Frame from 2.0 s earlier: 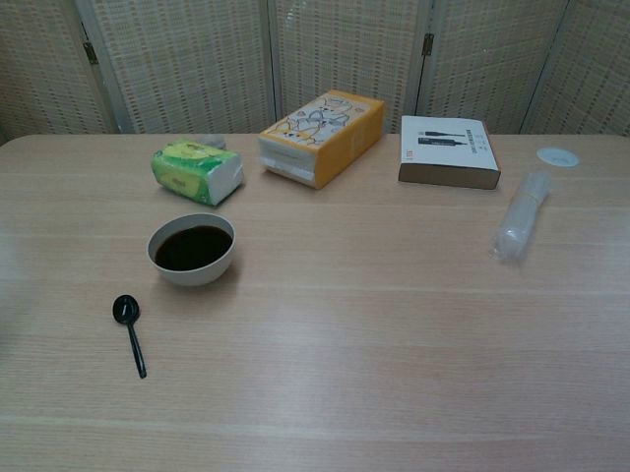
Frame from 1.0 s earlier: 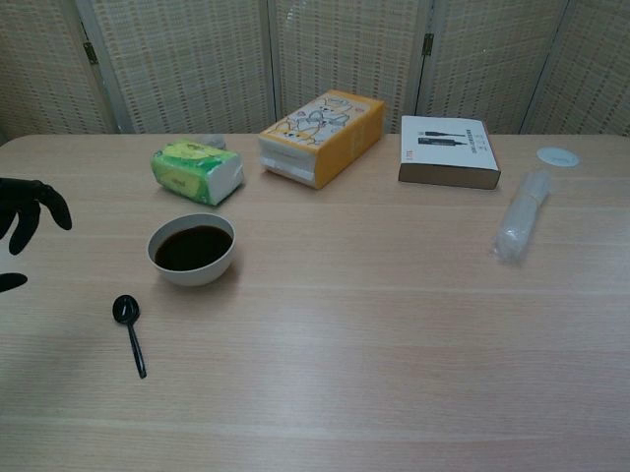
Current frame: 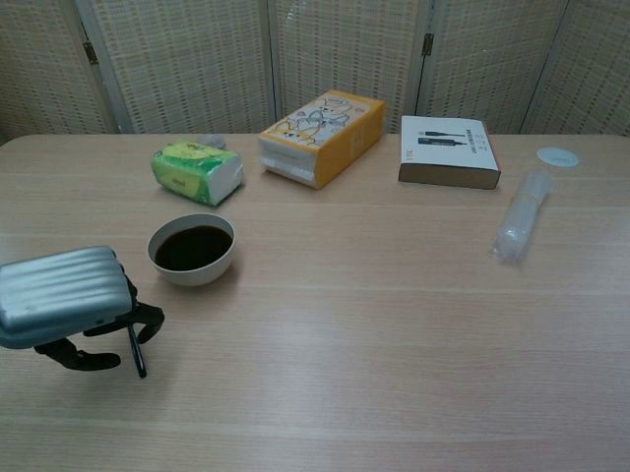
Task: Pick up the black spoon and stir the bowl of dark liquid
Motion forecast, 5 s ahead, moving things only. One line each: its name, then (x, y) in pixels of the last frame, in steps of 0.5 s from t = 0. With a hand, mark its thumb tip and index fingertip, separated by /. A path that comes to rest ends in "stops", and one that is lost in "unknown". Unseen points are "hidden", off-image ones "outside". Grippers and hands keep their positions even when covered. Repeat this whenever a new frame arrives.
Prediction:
black spoon: (130, 333) (130, 333) (130, 333) (130, 333) (129, 334) (122, 335) (116, 334) (109, 325) (100, 290) (119, 233) (191, 231)
left robot hand: (120, 361)/(141, 341) (131, 363)/(152, 346) (130, 363)/(150, 350) (135, 362)/(149, 356) (137, 361)/(145, 358) (135, 361)/(141, 357) (132, 359)/(138, 355) (123, 352)/(129, 347) (119, 313)/(125, 306) (144, 238)/(150, 231) (211, 223)/(215, 216)

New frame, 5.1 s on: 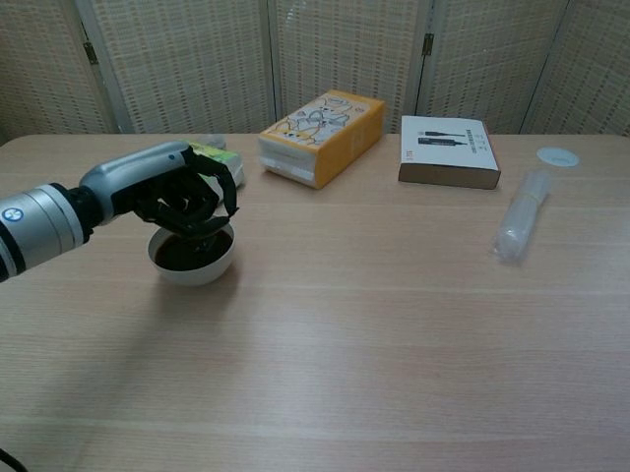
black spoon: (210, 230) (195, 240) (196, 246) (203, 239) (190, 240) (200, 241) (193, 243) (201, 241) (200, 243) (198, 240) (194, 236)
left robot hand: (228, 219)/(232, 212) (214, 229)/(218, 223) (216, 237)/(219, 231) (222, 230)/(225, 224) (209, 228)/(212, 222) (219, 229)/(221, 223) (211, 232)/(215, 226) (219, 230)/(223, 225) (218, 232)/(222, 227) (216, 229)/(219, 223) (211, 225)/(215, 219)

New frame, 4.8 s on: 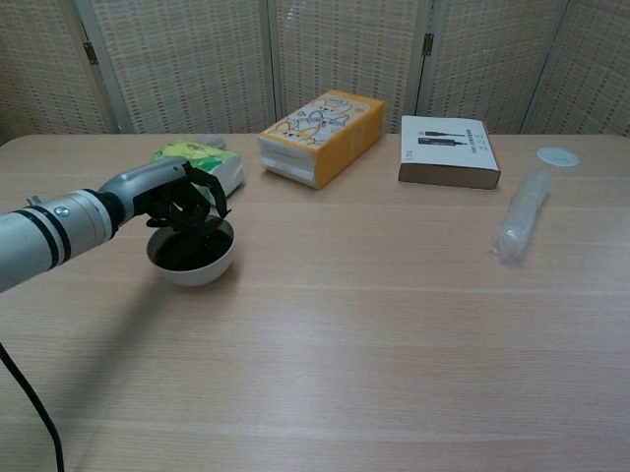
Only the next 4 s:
black spoon: (203, 233) (184, 240) (210, 239) (191, 231) (205, 248) (201, 236) (181, 245) (204, 252) (213, 255)
left robot hand: (220, 220)/(223, 214) (201, 230)/(205, 224) (228, 228)/(231, 223) (208, 219)/(212, 213) (223, 240)/(227, 234) (219, 223)/(222, 217) (198, 233)/(202, 227) (151, 211)/(160, 151) outside

